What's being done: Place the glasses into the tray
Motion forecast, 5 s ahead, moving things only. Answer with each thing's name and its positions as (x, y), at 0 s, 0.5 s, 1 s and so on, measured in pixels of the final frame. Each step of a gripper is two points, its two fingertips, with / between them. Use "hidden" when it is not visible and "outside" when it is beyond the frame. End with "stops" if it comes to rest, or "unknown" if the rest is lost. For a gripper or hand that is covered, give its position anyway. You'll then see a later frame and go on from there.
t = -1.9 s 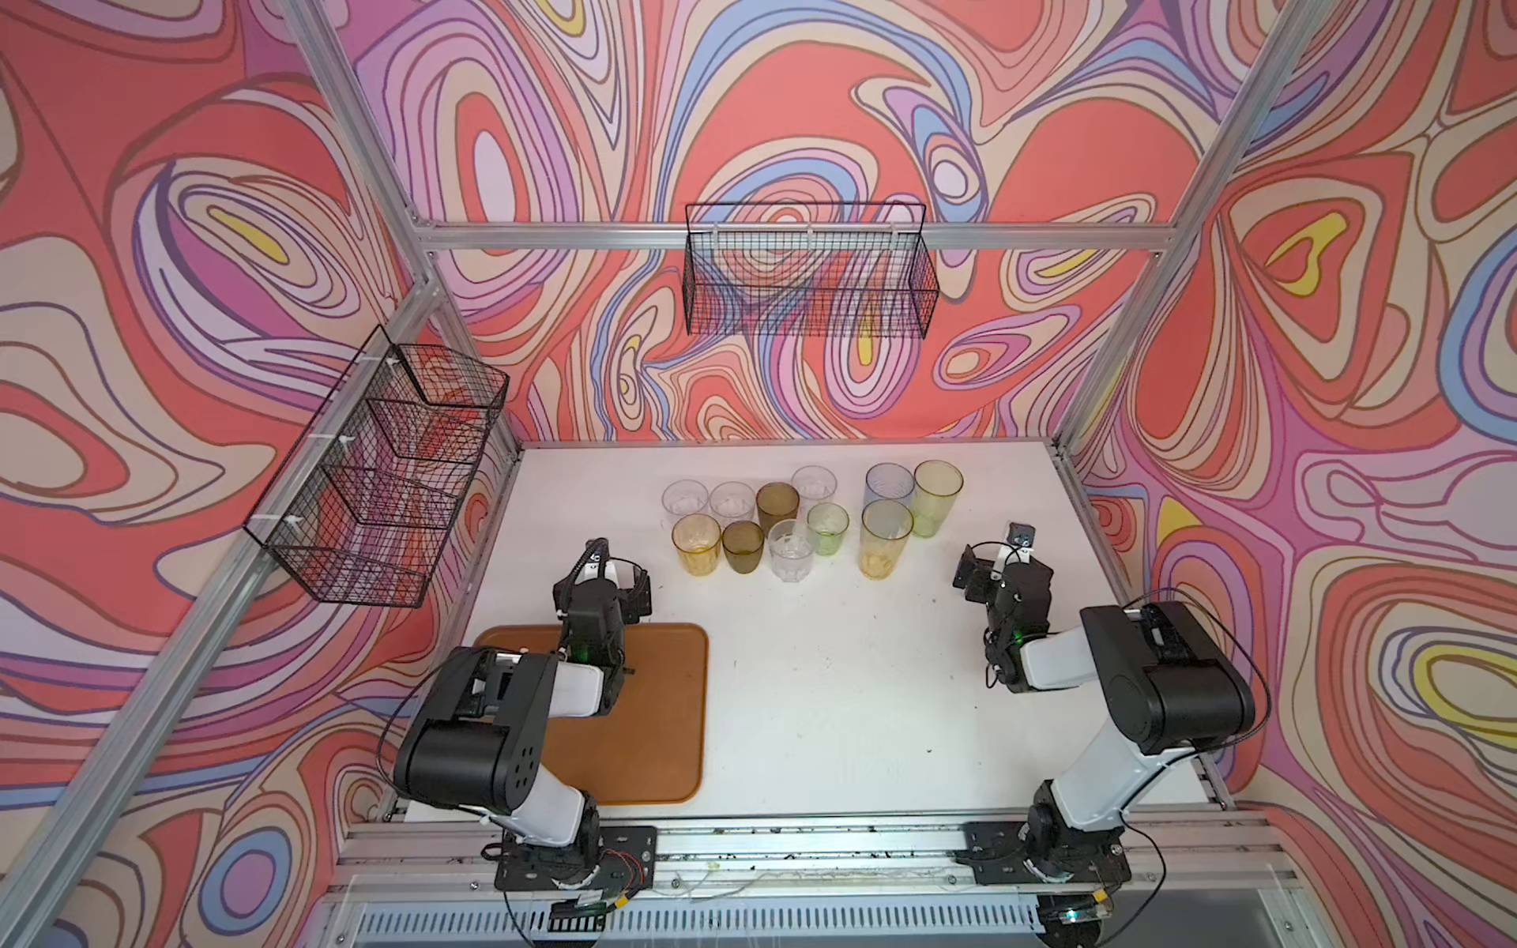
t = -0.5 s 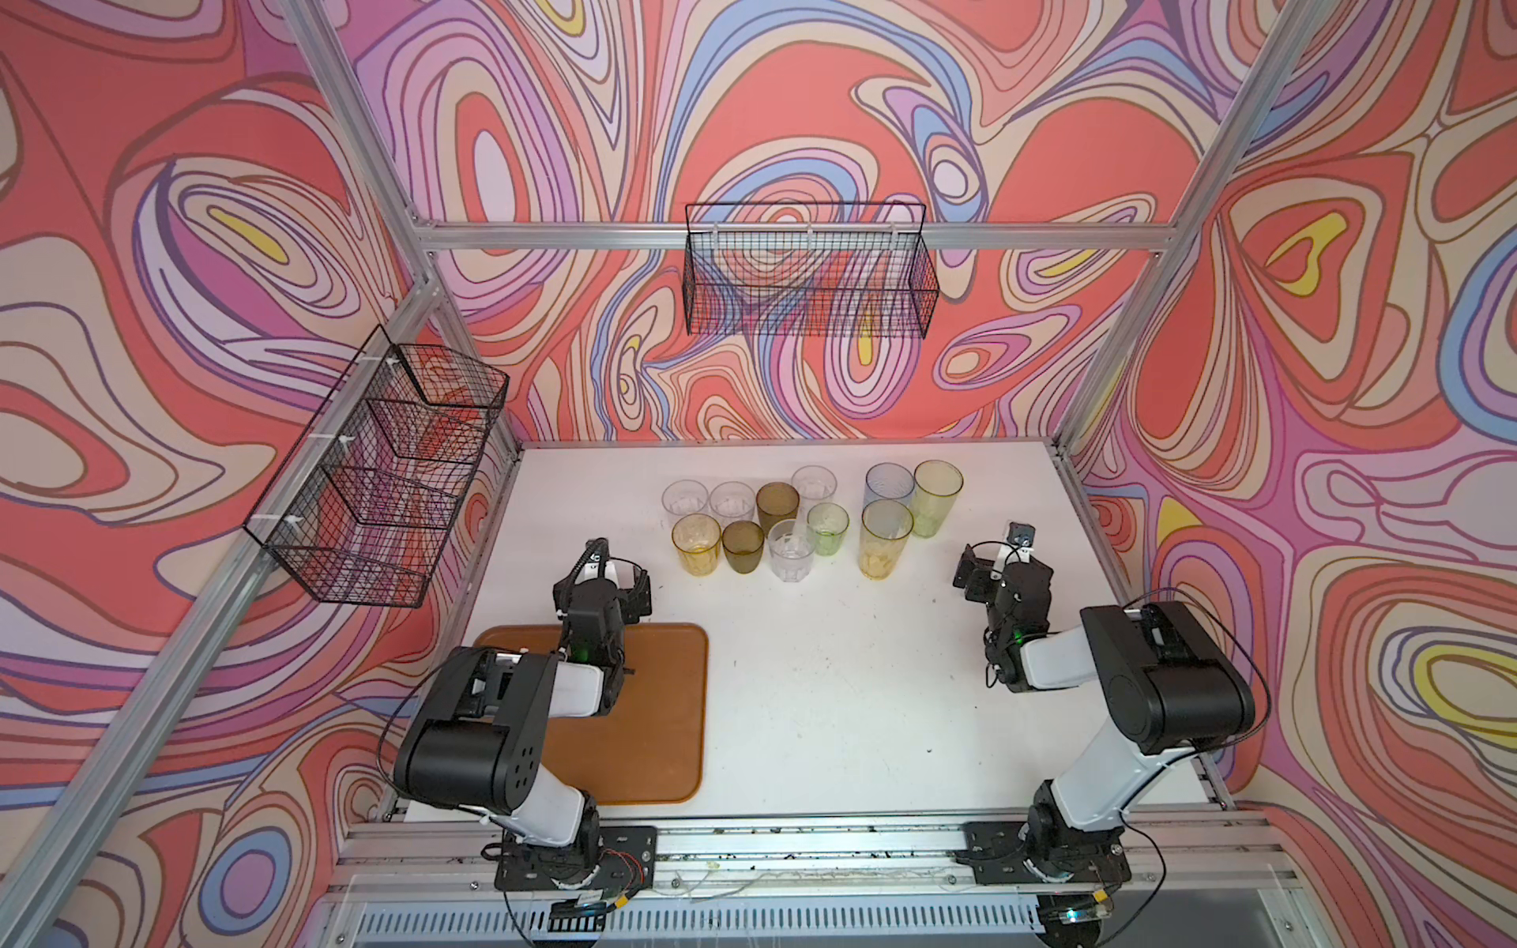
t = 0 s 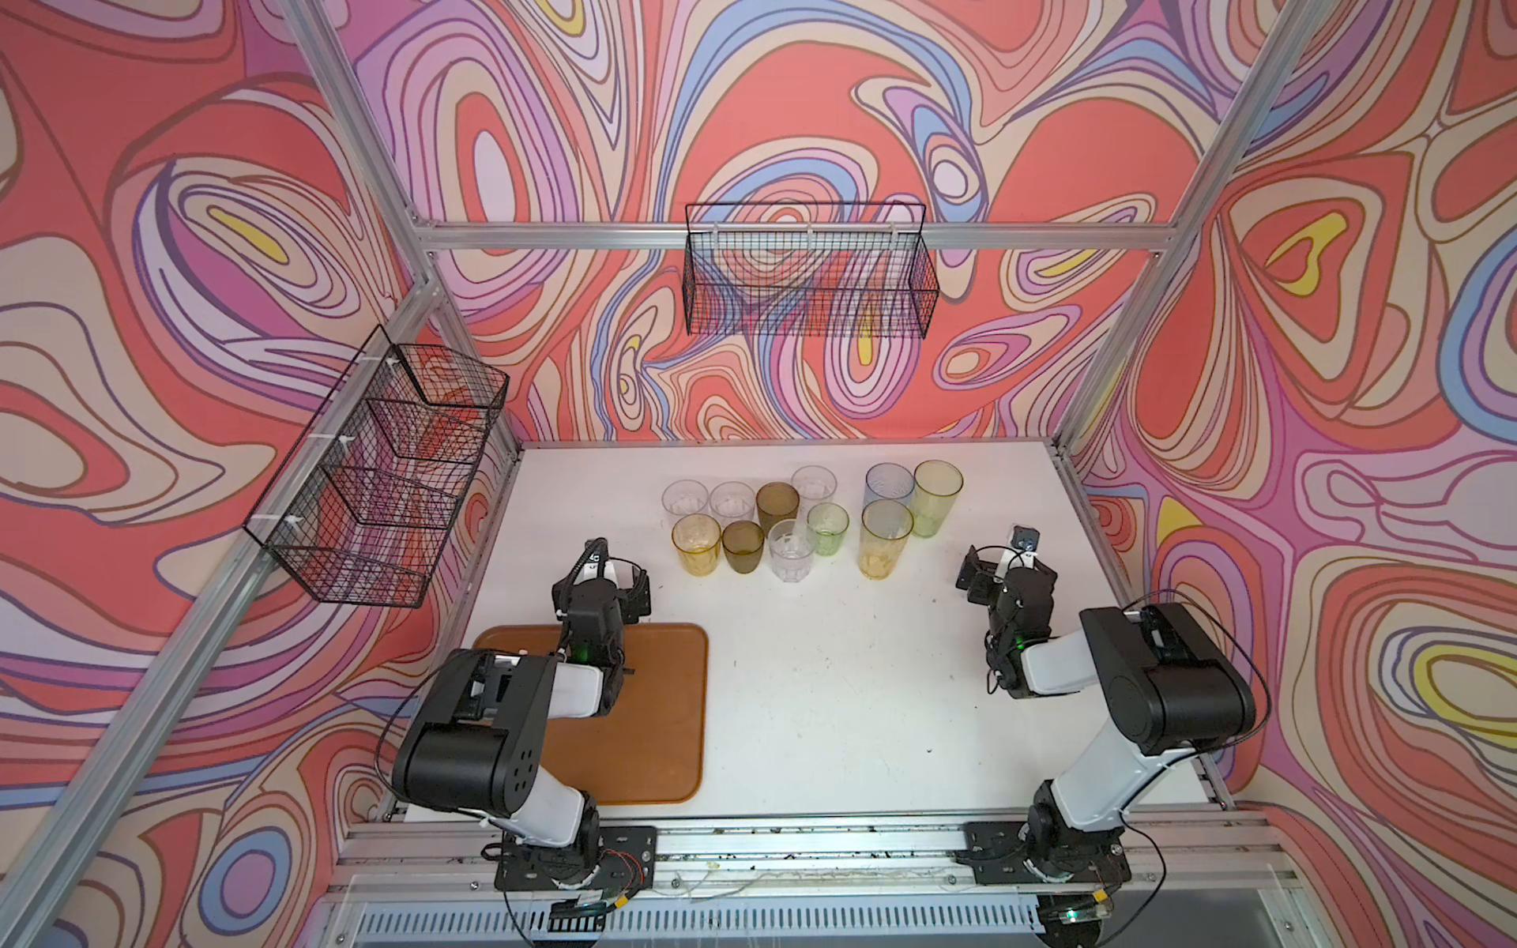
orange tray: (583, 711) (583, 711) (583, 711) (583, 711) (583, 711) (593, 709) (641, 700) (670, 697) stops
robot's left gripper: (575, 574)/(634, 569) (566, 569)/(628, 562) (557, 563)/(622, 549) (595, 584)/(657, 567) (673, 642)/(721, 635) (705, 676)/(744, 671) (766, 672)/(804, 673) (780, 684)/(833, 685) (710, 679)/(768, 670) (674, 689)/(732, 676) (670, 693)/(728, 679)
robot's right gripper: (971, 549)/(1025, 559) (984, 527)/(1040, 541) (1003, 541)/(1059, 565) (978, 568)/(1032, 591) (946, 575)/(992, 596) (935, 587)/(978, 609) (938, 608)/(980, 630) (935, 620)/(973, 642) (865, 641)/(900, 653) (802, 660)/(827, 664) (785, 684)/(801, 686)

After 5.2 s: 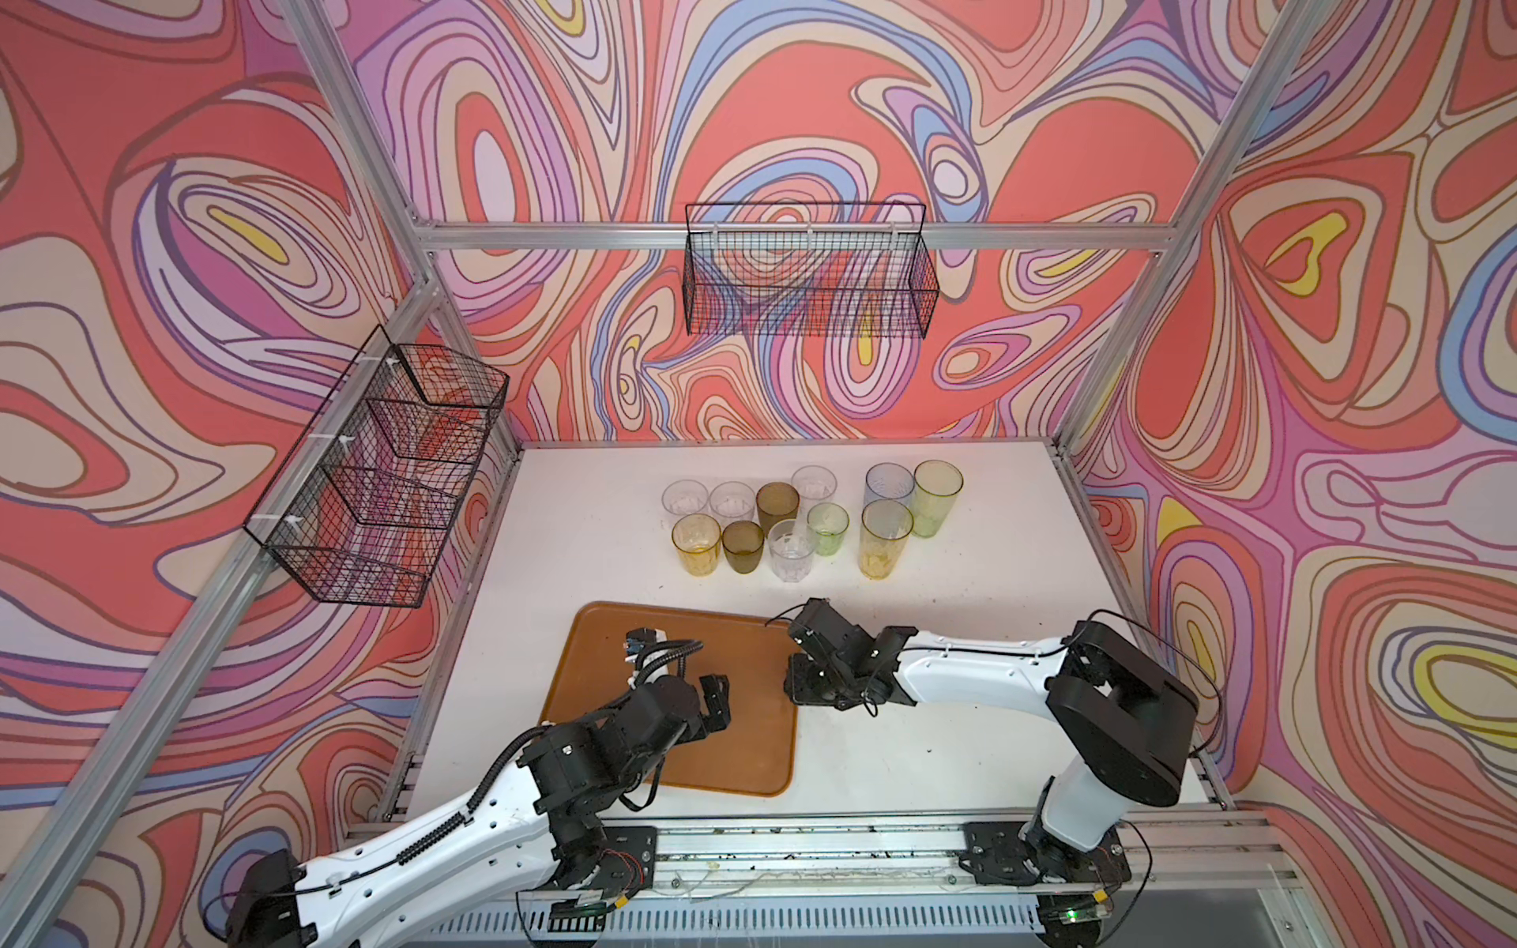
orange tray: (673, 697) (677, 697) (682, 697) (693, 701) (721, 704) (765, 696) (791, 692) stops
robot's left gripper: (668, 695)/(726, 680) (665, 696)/(722, 681) (662, 698)/(720, 683) (658, 698)/(716, 683) (660, 689)/(721, 677) (646, 673)/(708, 657) (627, 661)/(689, 640) (624, 613)/(682, 589) (649, 562)/(685, 548) (666, 547)/(688, 539) (670, 552)/(684, 547)
robot's right gripper: (786, 687)/(798, 688) (796, 689)/(802, 689) (804, 687)/(809, 687) (817, 686)/(818, 686) (839, 682)/(839, 682) (896, 674)/(897, 674) (909, 669)/(924, 669) (872, 646)/(919, 648) (862, 661)/(901, 664) (860, 662)/(897, 665) (855, 664)/(890, 668)

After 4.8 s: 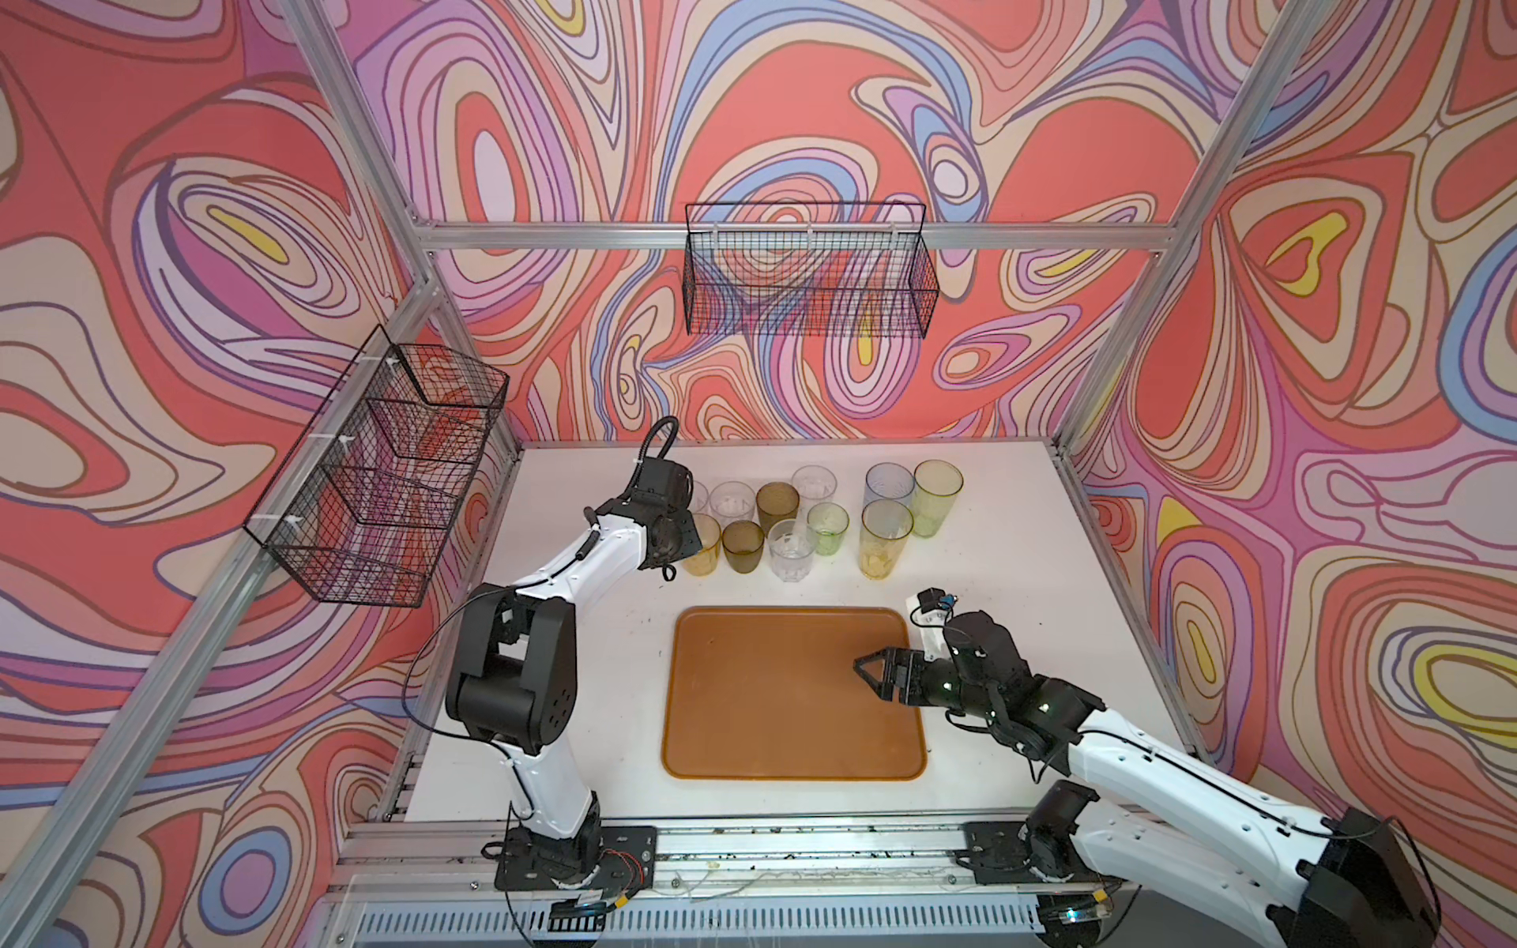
short amber glass: (697, 545) (697, 552) (690, 552) (674, 575) (681, 624) (688, 674) (690, 706) stops
robot's left gripper: (668, 549)/(687, 543) (670, 551)/(675, 550) (667, 556)/(670, 555) (647, 581)/(650, 579) (658, 660)/(662, 659) (659, 712)/(664, 712) (644, 715)/(686, 710) (636, 617)/(703, 603) (639, 560)/(696, 536) (652, 541)/(695, 521) (647, 505)/(673, 492)

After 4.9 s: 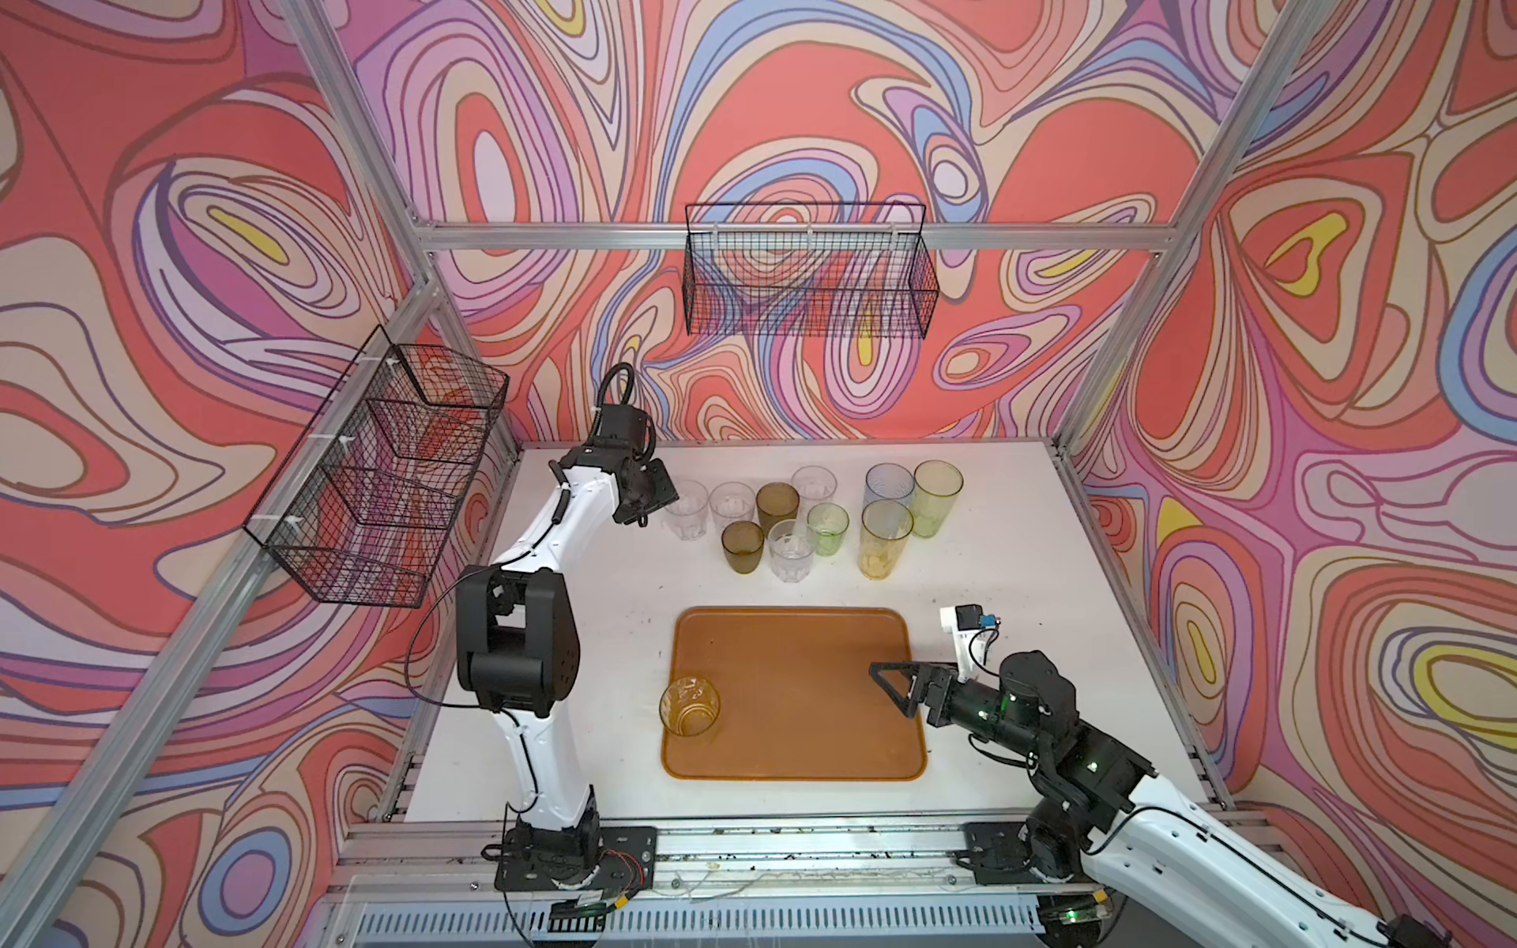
clear faceted glass: (685, 507) (685, 507) (685, 507) (685, 507) (685, 507) (680, 517) (664, 523) (673, 583) (673, 607) (681, 621) (690, 637)
robot's left gripper: (646, 506)/(673, 492) (660, 503)/(676, 496) (660, 508)/(669, 504) (661, 506)/(668, 503) (661, 506)/(664, 504) (657, 514)/(660, 513) (631, 521)/(634, 519) (642, 587)/(645, 586) (640, 613)/(643, 612) (646, 621)/(649, 620) (659, 634)/(662, 633)
robot's right gripper: (871, 667)/(899, 667) (869, 667)/(900, 669) (872, 665)/(904, 669) (870, 667)/(903, 671) (869, 667)/(903, 670) (869, 664)/(903, 669) (862, 646)/(899, 655) (856, 634)/(896, 638) stops

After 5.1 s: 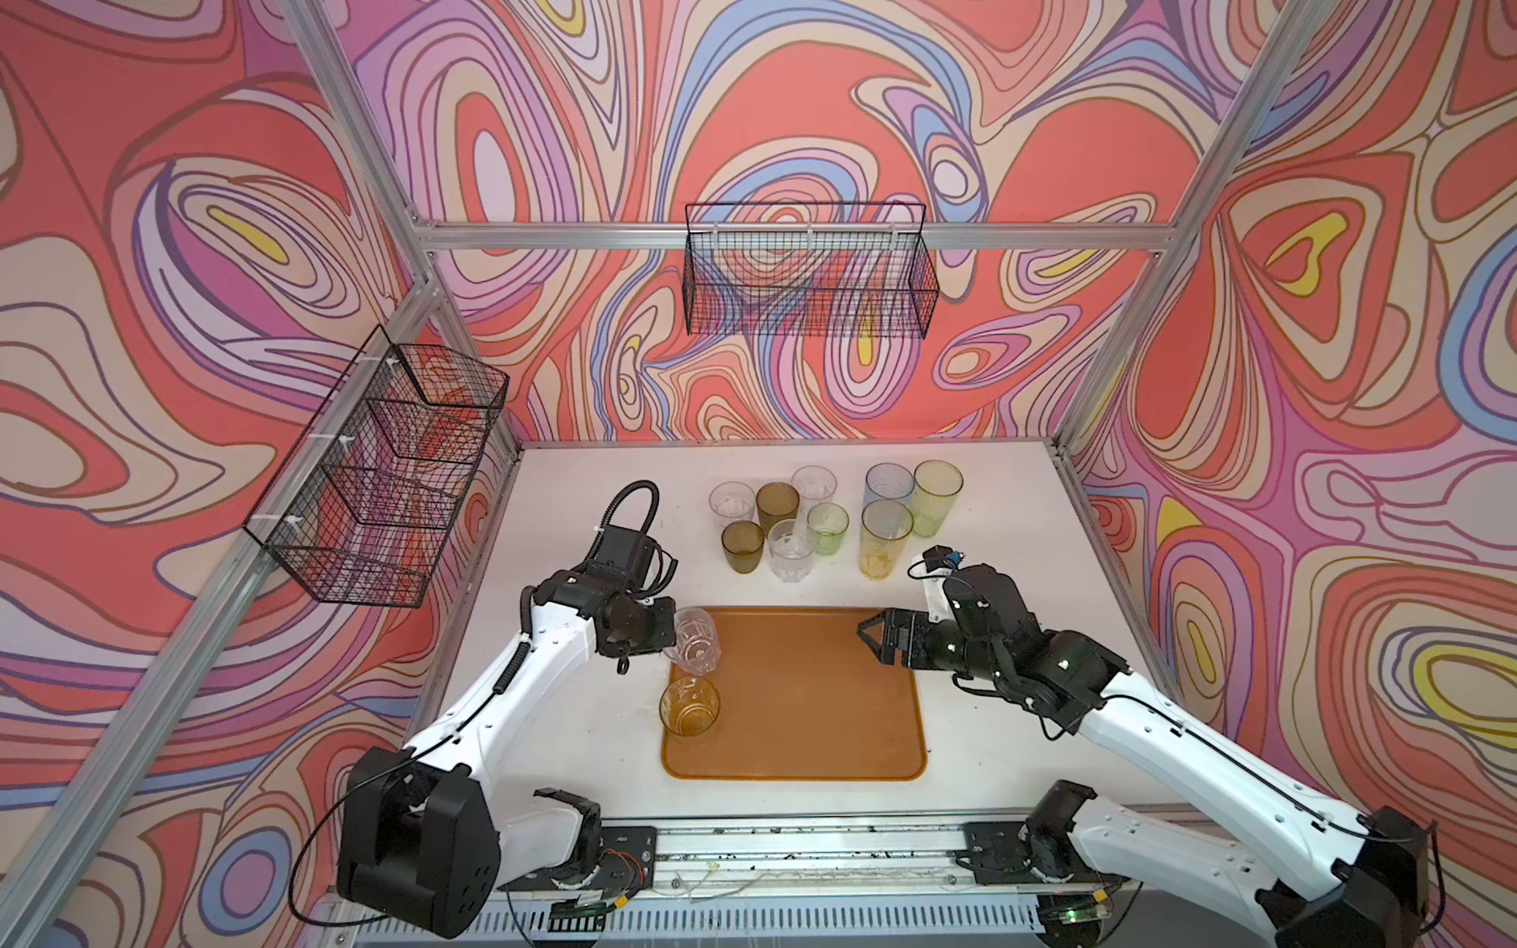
robot's left gripper: (661, 637)/(664, 637) (667, 649)/(670, 648) (653, 650)/(685, 648) (629, 619)/(692, 619) stops
robot's right gripper: (859, 628)/(905, 632) (859, 627)/(903, 632) (859, 629)/(903, 635) (853, 626)/(896, 632) (824, 595)/(857, 595) (786, 569)/(807, 565) (772, 552)/(788, 546) (774, 556)/(782, 553) stops

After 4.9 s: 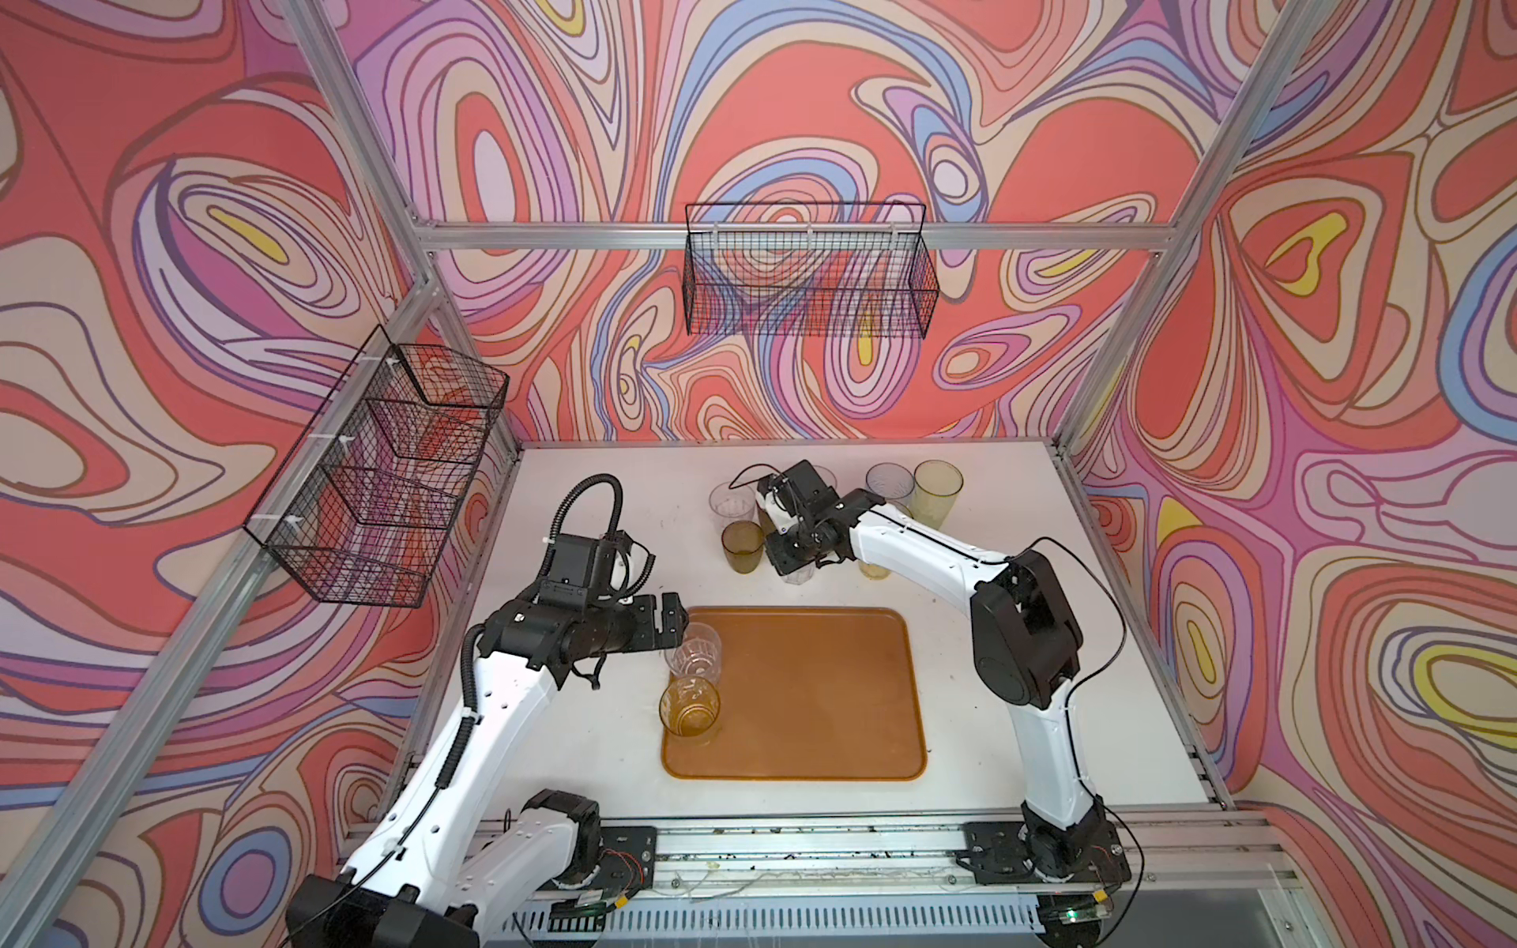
clear textured glass: (794, 555) (794, 557) (794, 557) (793, 555) (789, 549) (787, 553) (779, 589) (780, 652) (761, 696) (748, 724) (746, 725)
robot's right gripper: (776, 555)/(779, 554) (777, 554)/(777, 554) (779, 552)/(779, 552) (780, 552)/(780, 552) (781, 544)/(781, 544) (782, 543)/(782, 543) (768, 578)/(768, 578) (773, 641)/(773, 641) (747, 694)/(747, 694) (740, 719)/(740, 719) (741, 717)/(741, 717)

